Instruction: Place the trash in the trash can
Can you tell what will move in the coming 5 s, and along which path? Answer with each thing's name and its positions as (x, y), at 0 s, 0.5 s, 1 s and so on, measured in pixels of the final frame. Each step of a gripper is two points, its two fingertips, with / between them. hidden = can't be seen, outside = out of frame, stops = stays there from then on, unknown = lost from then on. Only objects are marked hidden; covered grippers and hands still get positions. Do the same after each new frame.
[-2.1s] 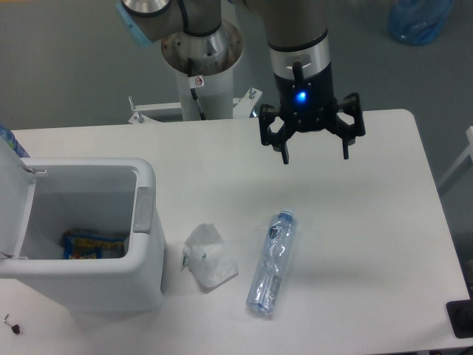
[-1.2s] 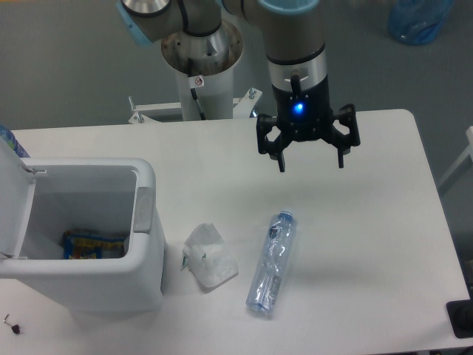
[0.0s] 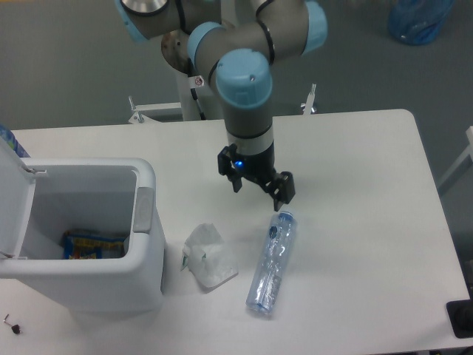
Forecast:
crumpled white wrapper: (209, 257) (209, 257) (209, 257) (209, 258) (209, 259) (218, 266) (229, 274) (235, 253) (241, 228) (182, 212) (90, 200)
gripper: (274, 209)/(237, 192) (244, 227)/(216, 202) (226, 235)/(200, 210) (220, 237)/(195, 213) (214, 235)/(206, 228) (215, 235)/(215, 235) (225, 239)/(224, 238) (236, 244)/(235, 244) (231, 203)/(229, 203) (137, 161)/(134, 160) (74, 158)/(71, 157)

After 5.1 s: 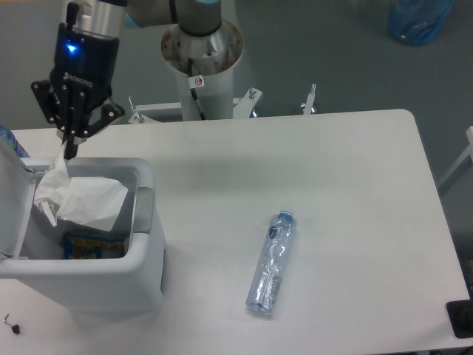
crumpled white wrapper: (80, 198) (93, 221) (106, 240) stops
gripper: (71, 158)/(67, 157) (81, 170)/(48, 158) (163, 173)/(105, 159) (284, 208)/(232, 207) (308, 249)/(260, 244) (301, 272)/(257, 264) (284, 286)/(242, 277) (285, 292)/(244, 284) (281, 298)/(241, 290) (277, 300)/(238, 291) (273, 298)/(247, 292)

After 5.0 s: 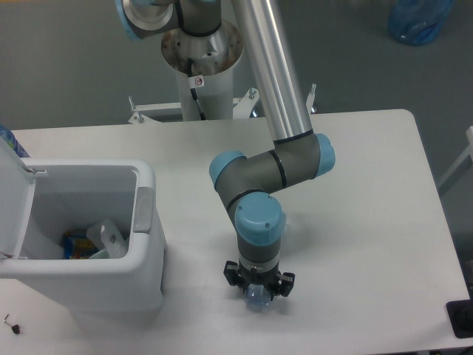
clear plastic bottle: (268, 262) (267, 260) (280, 253) (260, 227) (214, 186) (133, 172) (100, 186) (76, 201) (69, 211) (62, 222) (85, 225)
gripper: (273, 298)/(247, 292) (270, 297)/(249, 292) (286, 294)/(261, 291) (298, 277)/(264, 279) (237, 216)/(197, 215) (140, 200)/(98, 194) (103, 220)/(59, 210) (72, 239)/(31, 227) (64, 252)/(24, 239) (45, 263)/(7, 249) (65, 260)/(4, 237)

